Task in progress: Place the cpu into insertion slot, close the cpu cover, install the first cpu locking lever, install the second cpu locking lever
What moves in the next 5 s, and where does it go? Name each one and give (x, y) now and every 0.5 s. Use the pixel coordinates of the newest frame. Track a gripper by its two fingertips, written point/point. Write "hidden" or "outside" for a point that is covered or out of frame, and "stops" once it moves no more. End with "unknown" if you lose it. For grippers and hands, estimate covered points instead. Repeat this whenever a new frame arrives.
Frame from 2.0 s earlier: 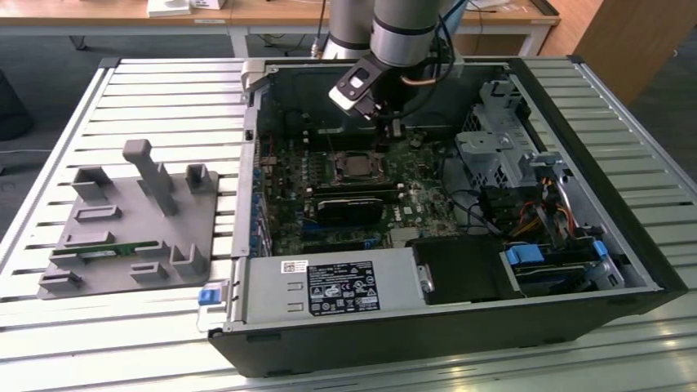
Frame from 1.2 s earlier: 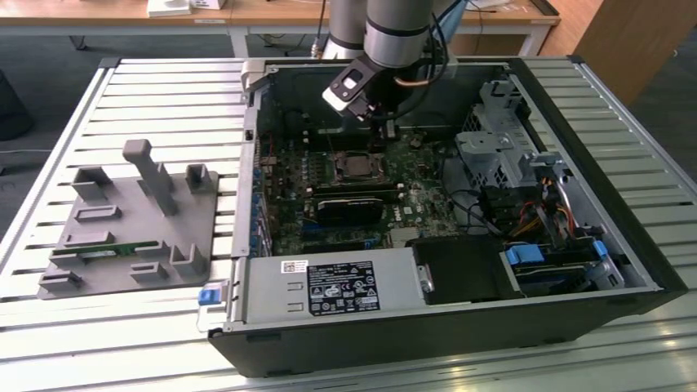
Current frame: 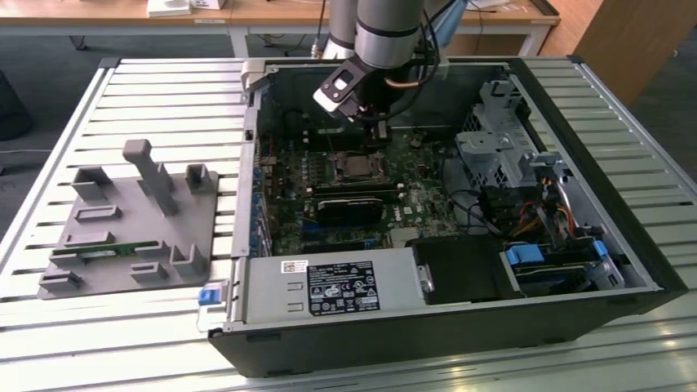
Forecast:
gripper: (367, 158)/(367, 158) (360, 160)/(360, 160) (356, 163)/(356, 163) (352, 165)/(352, 165) stops

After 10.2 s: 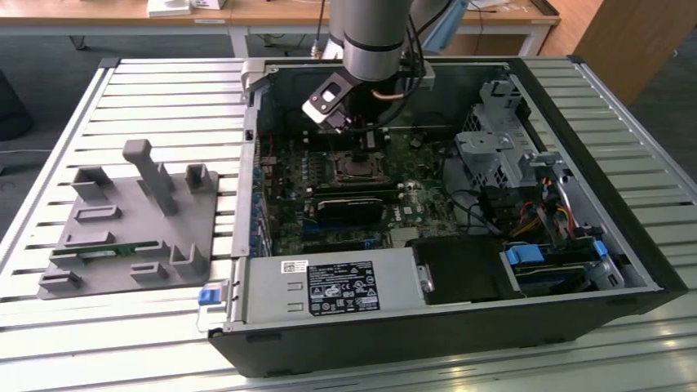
gripper: (358, 166)/(358, 166) (360, 166)/(360, 166) (360, 166)/(360, 166) (360, 165)/(360, 165) (360, 162)/(360, 162) (361, 159)/(361, 159) (361, 155)/(361, 155) (362, 151)/(362, 151) (362, 148)/(362, 148) stops

